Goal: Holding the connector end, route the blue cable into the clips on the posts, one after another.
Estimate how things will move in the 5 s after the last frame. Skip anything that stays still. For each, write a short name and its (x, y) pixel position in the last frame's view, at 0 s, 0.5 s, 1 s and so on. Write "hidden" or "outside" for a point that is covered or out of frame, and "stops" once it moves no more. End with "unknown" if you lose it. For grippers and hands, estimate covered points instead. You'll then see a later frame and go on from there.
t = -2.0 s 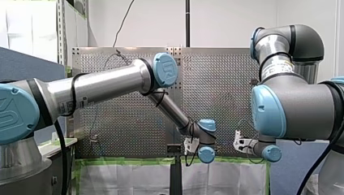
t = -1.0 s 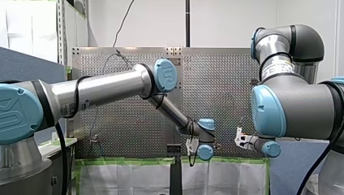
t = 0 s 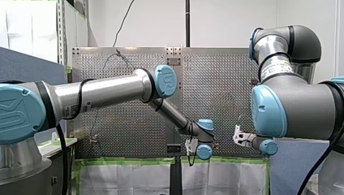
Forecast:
robot's left gripper: (210, 140) (207, 139) (204, 136) (205, 136) (207, 145) (206, 143) (204, 136) (203, 136) (204, 136) (203, 138) (206, 133)
robot's right gripper: (241, 136) (240, 134) (239, 131) (237, 130) (235, 133) (236, 132) (236, 130) stops

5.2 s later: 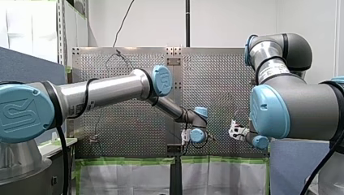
robot's left gripper: (206, 136) (204, 141) (210, 138) (211, 145) (213, 141) (212, 141) (212, 141) (213, 130) (206, 118) (198, 110) (194, 101)

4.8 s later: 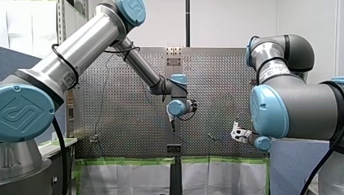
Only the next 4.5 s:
thin blue cable: (153, 108) (153, 108) (153, 108) (155, 108) (158, 108) stops
robot's left gripper: (196, 105) (192, 97) (187, 88) (181, 83) (175, 85) (171, 106) stops
robot's right gripper: (239, 132) (238, 132) (238, 133) (242, 129) (243, 118) (242, 113) stops

